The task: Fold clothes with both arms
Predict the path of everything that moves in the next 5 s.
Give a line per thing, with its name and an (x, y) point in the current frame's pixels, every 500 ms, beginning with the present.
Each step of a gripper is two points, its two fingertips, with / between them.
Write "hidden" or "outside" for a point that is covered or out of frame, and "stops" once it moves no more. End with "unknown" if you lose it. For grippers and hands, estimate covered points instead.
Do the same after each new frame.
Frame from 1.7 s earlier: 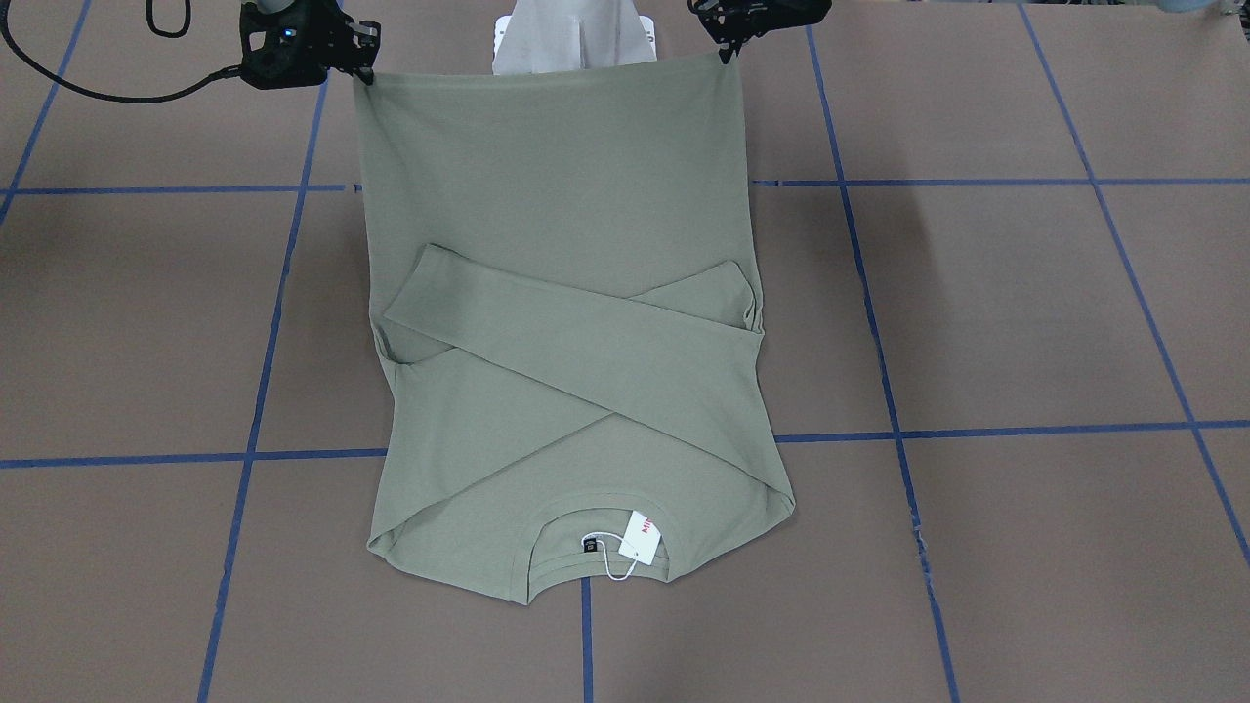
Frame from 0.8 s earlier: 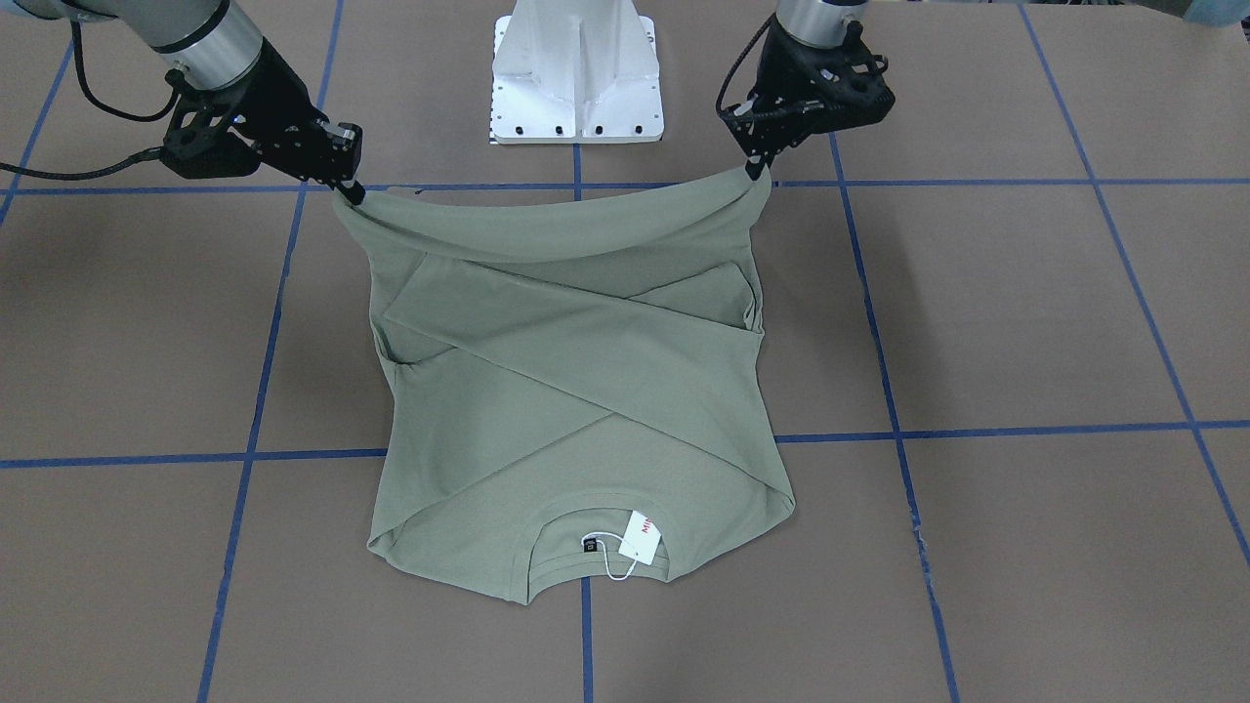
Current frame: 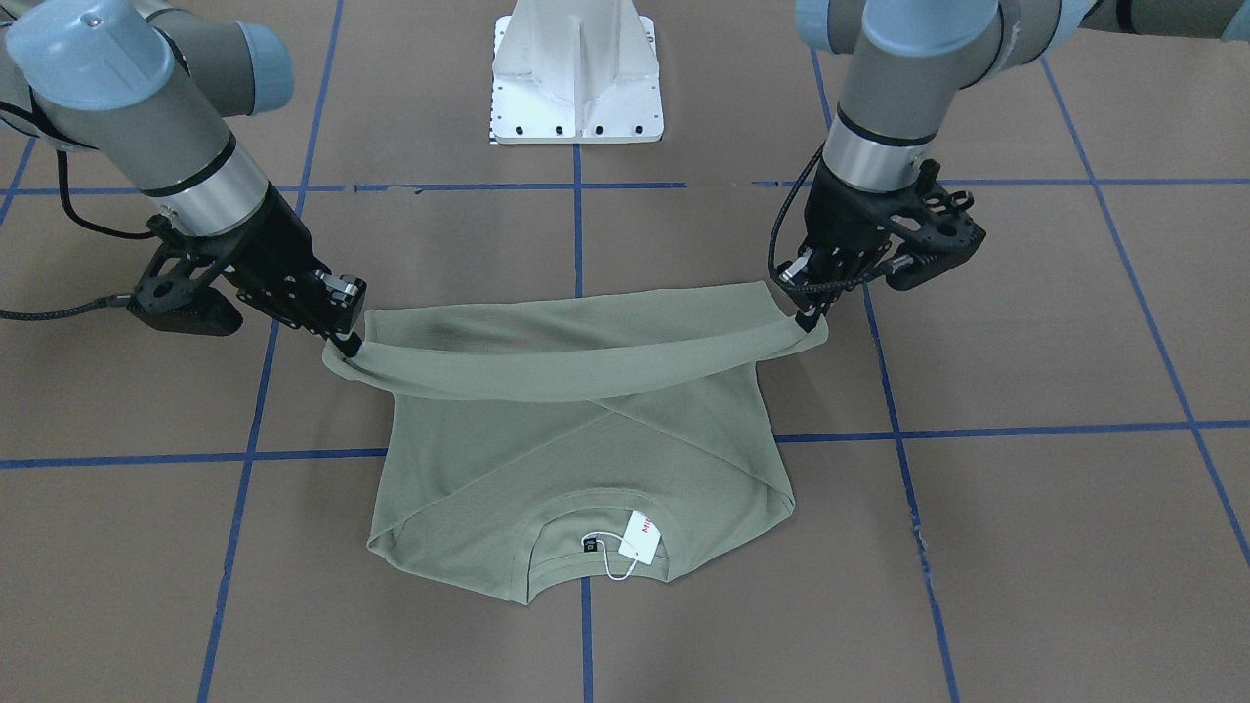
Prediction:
robot's left gripper: (805, 358)/(803, 359) (817, 437)/(815, 438) (816, 473)/(814, 475) (806, 479)/(804, 480) (799, 482)/(797, 483) (814, 495)/(812, 496) (812, 496)/(810, 498) (816, 491)/(799, 502) (836, 471)/(782, 505) (825, 460)/(769, 492) (825, 453)/(769, 484)
robot's right gripper: (360, 382)/(357, 382) (382, 490)/(380, 489) (383, 528)/(381, 528) (369, 543)/(366, 542) (360, 547)/(358, 546) (373, 542)/(370, 541) (376, 539)/(374, 538) (387, 543)/(356, 534) (408, 498)/(340, 485) (391, 381)/(328, 375) (403, 351)/(343, 348)

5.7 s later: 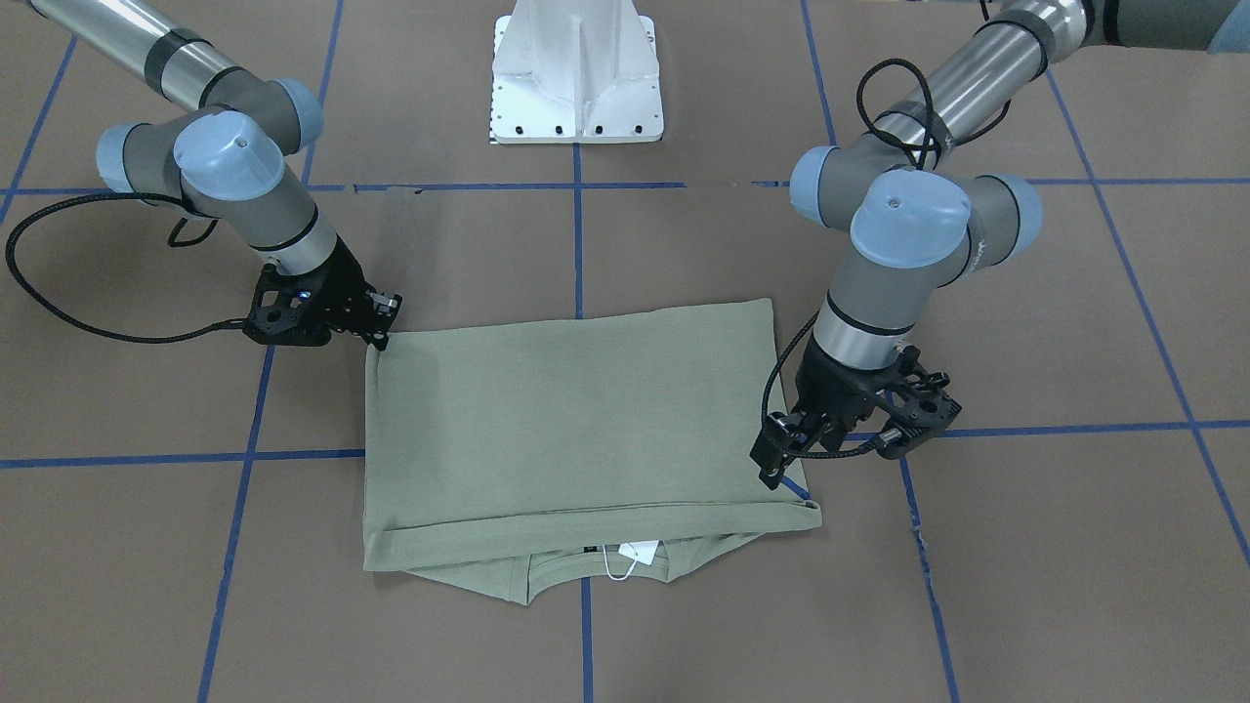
green long-sleeved shirt: (580, 445) (540, 398) (500, 351) (474, 316) (465, 295) (461, 285) (461, 285) (461, 285) (476, 296) (506, 323) (536, 358)
robot's left gripper: (825, 451)/(769, 482) (823, 446)/(766, 476) (819, 430)/(763, 458) (808, 419)/(752, 445) (774, 391)/(717, 412) (686, 275)/(631, 291) (672, 261)/(622, 280) (664, 272)/(633, 285) (659, 288)/(654, 290) (696, 366)/(691, 367) (695, 469)/(690, 471)
robot's right gripper: (384, 346)/(382, 346) (371, 298)/(369, 298) (361, 182)/(360, 182) (382, 114)/(381, 115) (403, 98)/(381, 102) (413, 144)/(355, 153) (397, 172)/(338, 179) (397, 174)/(337, 182) (397, 176)/(338, 184) (404, 183)/(344, 191) (416, 196)/(356, 204)

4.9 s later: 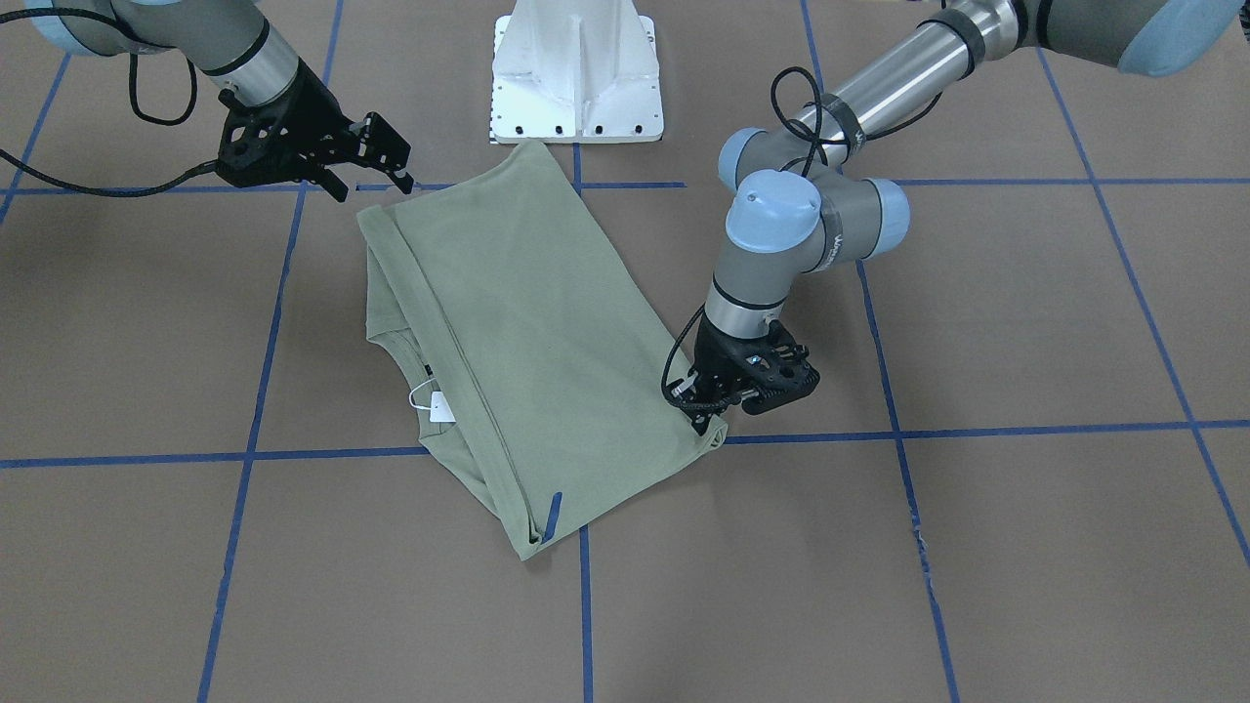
green long-sleeved shirt: (535, 351) (540, 384) (545, 416) stops
robot's left gripper: (700, 451)/(695, 453) (678, 527)/(672, 528) (655, 563)/(643, 565) (686, 563)/(620, 571) (747, 508)/(673, 510) (793, 385)/(717, 383) (781, 324)/(705, 318) (771, 316)/(697, 310) stops
robot's right gripper: (414, 194)/(354, 202) (421, 200)/(360, 208) (421, 201)/(361, 209) (415, 210)/(354, 217) (425, 229)/(359, 230) (480, 238)/(411, 241) (494, 243)/(429, 250) (491, 238)/(427, 246) (480, 239)/(417, 246) (465, 245)/(401, 253) (432, 255)/(367, 260)

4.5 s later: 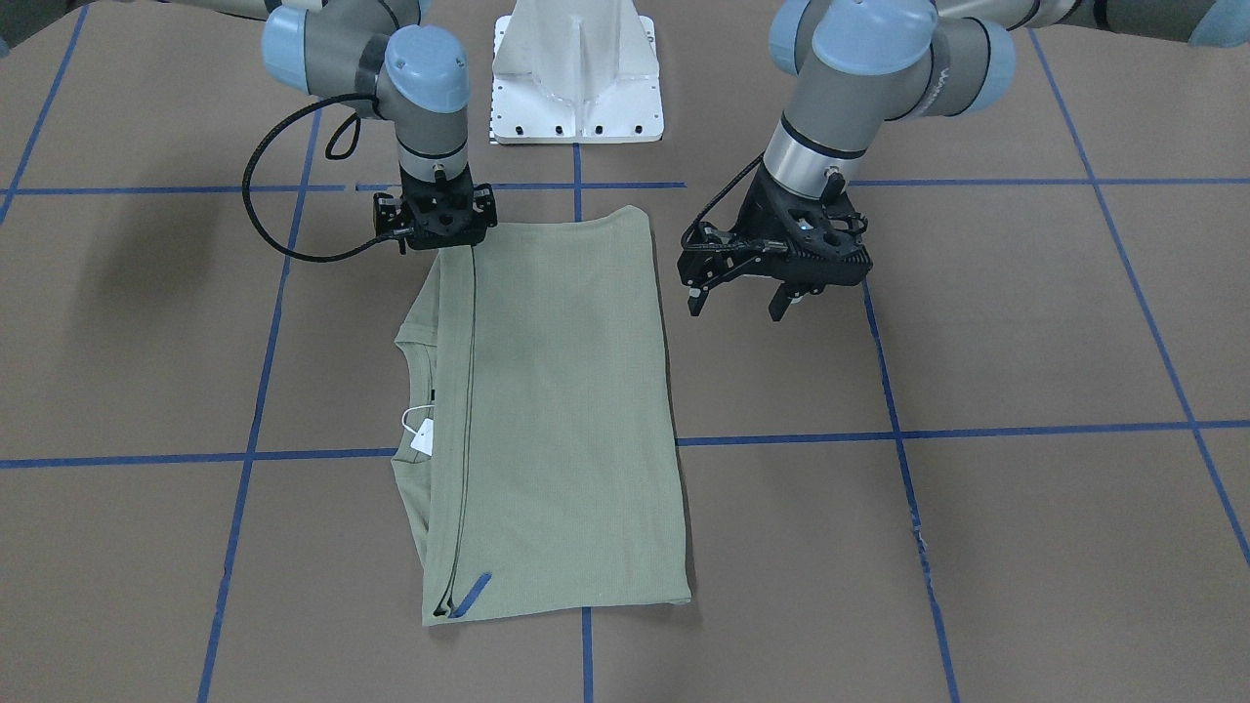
robot's left gripper: (769, 317)/(695, 311) (764, 317)/(690, 310) (763, 317)/(689, 310) (765, 319)/(691, 312) (764, 319)/(690, 312) (762, 319)/(689, 312) (761, 318)/(688, 311) (755, 317)/(682, 309) (749, 316)/(676, 307) (747, 314)/(674, 304) (743, 304)/(668, 292)
robot's right gripper: (466, 245)/(402, 253) (434, 254)/(368, 260) (418, 257)/(350, 263) (475, 267)/(408, 276) (475, 270)/(411, 278) (459, 271)/(395, 278) (452, 274)/(386, 280) (435, 280)/(369, 286) (405, 295)/(337, 299) (382, 304)/(312, 309) (382, 323)/(309, 329)

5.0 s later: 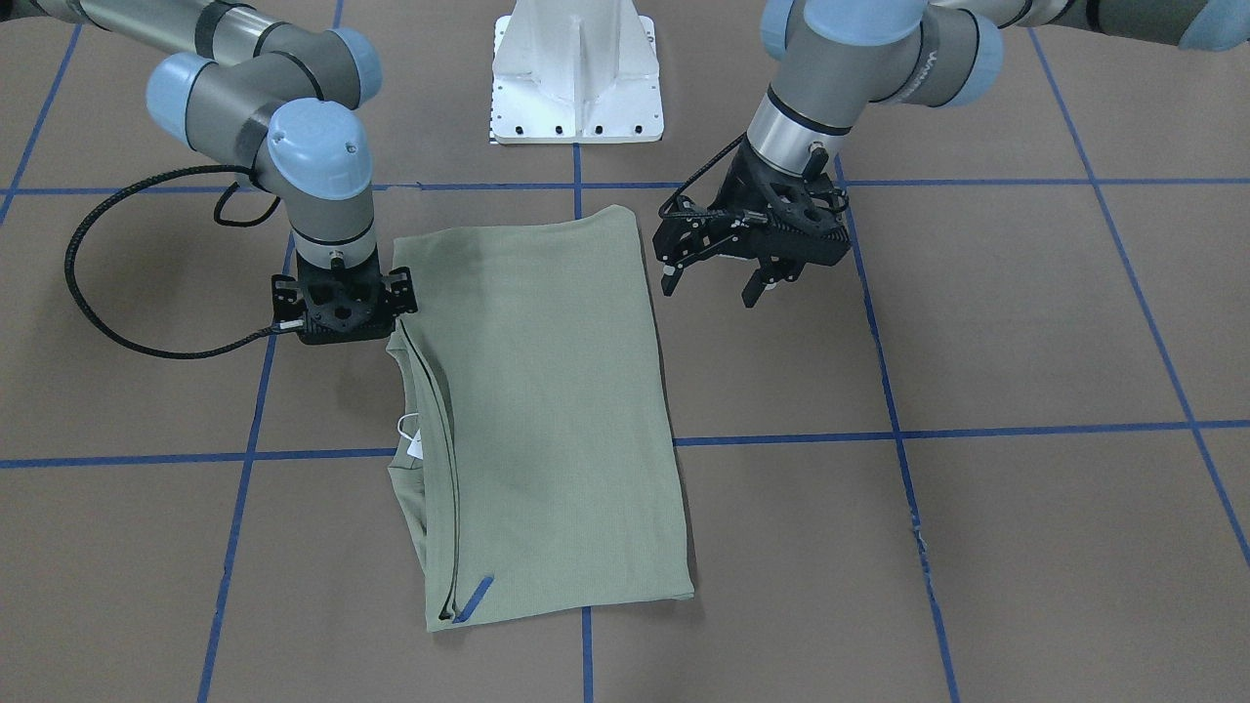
robot's left gripper: (743, 304)/(668, 292) (744, 304)/(670, 292) (743, 303)/(668, 291) (742, 303)/(667, 291) (737, 302)/(662, 289) (732, 299)/(657, 286) (686, 253)/(621, 251) (669, 212)/(612, 219) (654, 191)/(601, 203) (644, 210)/(594, 226) (634, 215)/(590, 229)
robot's right gripper: (387, 326)/(313, 333) (440, 370)/(366, 381) (448, 398)/(376, 412) (427, 407)/(354, 421) (361, 424)/(284, 439) (355, 423)/(275, 440) (373, 365)/(294, 384) (394, 304)/(319, 319) stops

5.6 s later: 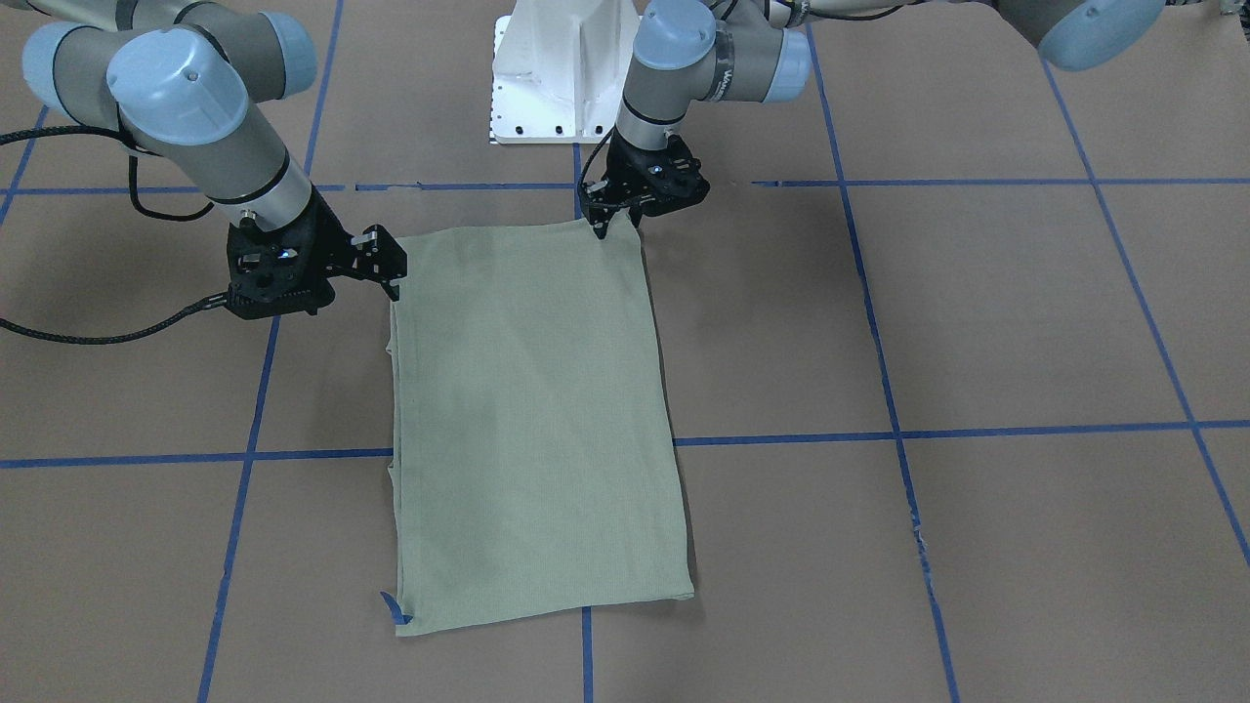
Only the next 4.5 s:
robot's right gripper: (395, 296)/(320, 310) (394, 296)/(320, 310) (399, 293)/(324, 304) (450, 262)/(382, 258) (474, 252)/(417, 232) (467, 250)/(416, 224) (460, 248)/(410, 221) (460, 247)/(415, 223) (445, 240)/(438, 236) (450, 239)/(447, 238)

